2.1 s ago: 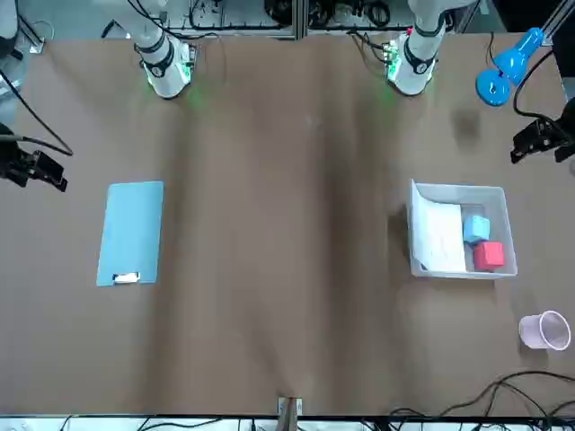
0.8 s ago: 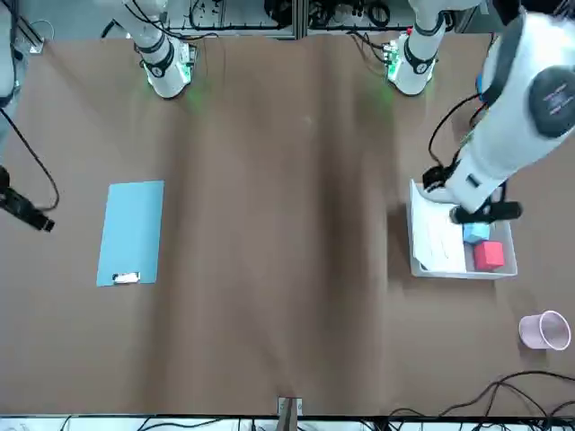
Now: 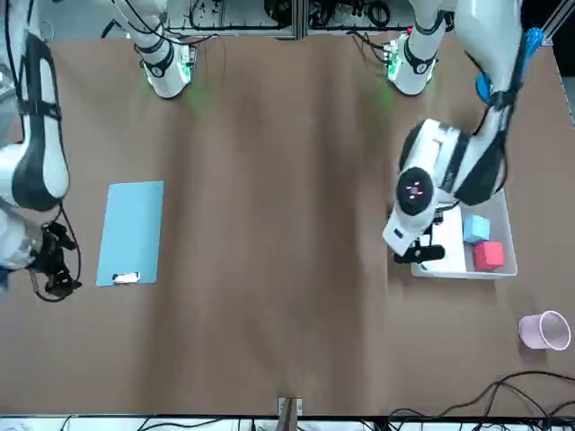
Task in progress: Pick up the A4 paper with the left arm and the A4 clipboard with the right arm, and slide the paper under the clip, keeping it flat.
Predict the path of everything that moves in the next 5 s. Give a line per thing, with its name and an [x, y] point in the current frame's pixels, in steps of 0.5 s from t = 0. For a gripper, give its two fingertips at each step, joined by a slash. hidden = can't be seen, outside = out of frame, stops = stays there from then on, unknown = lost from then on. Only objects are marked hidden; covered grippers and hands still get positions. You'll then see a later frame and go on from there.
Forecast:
white paper sheet: [437, 233] [437, 233] [437, 233] [437, 233] [437, 233] [437, 233] [437, 231] [437, 230] [436, 227] [435, 222] [431, 205]
left gripper: [79, 286]/[75, 246] [102, 291]/[101, 255] [114, 293]/[114, 261] [120, 293]/[120, 263] [124, 291]/[124, 265] [128, 290]/[128, 267] [131, 287]/[131, 272] [133, 284]/[133, 276] [134, 283]/[133, 277] [134, 281]/[134, 275] [139, 279]/[138, 273]
right gripper: [399, 241]/[392, 217] [414, 236]/[407, 217] [418, 233]/[411, 219] [418, 231]/[412, 221] [417, 230]/[413, 222] [417, 228]/[414, 224] [422, 221]/[419, 217] [427, 214]/[424, 210] [428, 202]/[426, 197] [428, 189]/[425, 184] [424, 177]/[421, 172]

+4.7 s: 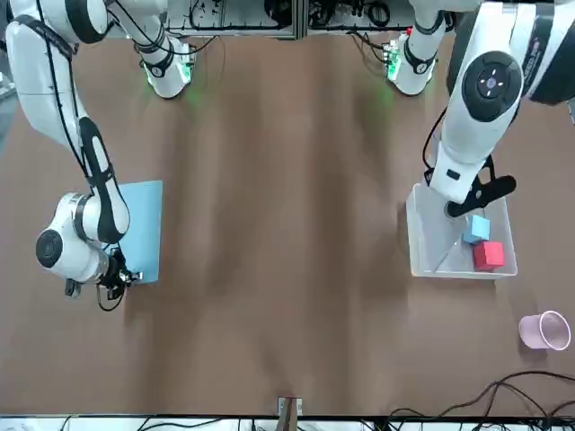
blue clipboard: [131, 233] [137, 229] [151, 233] [179, 242] [222, 241] [260, 236] [272, 229] [285, 226] [290, 237] stops
white paper sheet: [436, 218] [427, 196] [413, 186] [407, 193] [416, 199] [420, 197] [422, 196] [422, 196] [422, 198] [418, 202] [406, 205]
left gripper: [136, 280]/[135, 274] [141, 279]/[140, 273] [151, 285]/[150, 278] [178, 294]/[178, 287] [220, 293]/[219, 286] [260, 284]/[259, 277] [276, 276]/[275, 269] [290, 273]/[289, 267] [295, 287]/[292, 280] [272, 297]/[268, 290] [232, 302]/[231, 294]
right gripper: [430, 184]/[428, 180] [420, 172]/[416, 167] [411, 170]/[407, 163] [415, 180]/[411, 175] [427, 186]/[423, 182] [432, 183]/[429, 179] [434, 182]/[430, 178] [434, 185]/[430, 181] [433, 188]/[429, 184] [429, 192]/[425, 187] [418, 195]/[414, 191]

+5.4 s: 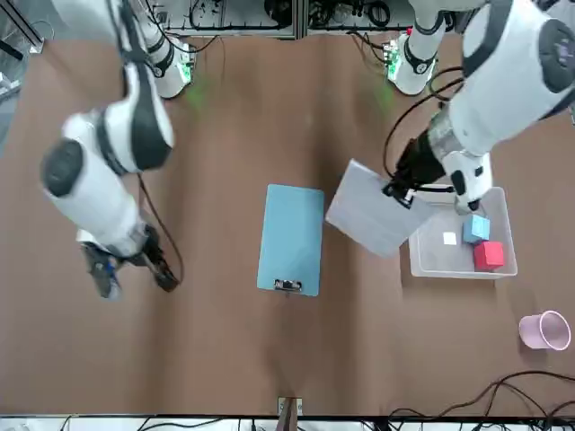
white paper sheet: [379, 208] [348, 195] [316, 181] [305, 190] [302, 204] [300, 200] [300, 192] [298, 203] [296, 223] [293, 234] [291, 239]
left gripper: [170, 291]/[177, 283] [129, 246]/[134, 237] [88, 200]/[91, 190] [84, 201]/[87, 191] [81, 198]/[84, 188] [81, 195]/[83, 185] stops
right gripper: [388, 195]/[385, 191] [356, 180]/[352, 178] [323, 166]/[319, 164] [312, 175]/[307, 173] [307, 186]/[303, 184] [303, 181]/[299, 179] [301, 173]/[298, 171] [300, 186]/[296, 184] [298, 205]/[294, 203] [294, 214]/[291, 212] [292, 219]/[288, 218]

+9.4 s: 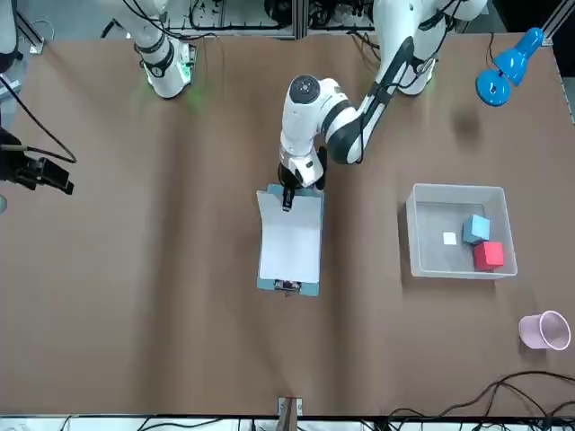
right gripper: [287, 211]/[286, 207] [285, 213]/[286, 199] [284, 215]/[286, 192] [284, 214]/[286, 187] [289, 212]/[291, 188] [319, 206]/[318, 186] [364, 197]/[359, 179] [408, 187]/[401, 173] [435, 178]/[428, 162] [457, 168]/[453, 150] [480, 159]/[477, 137]

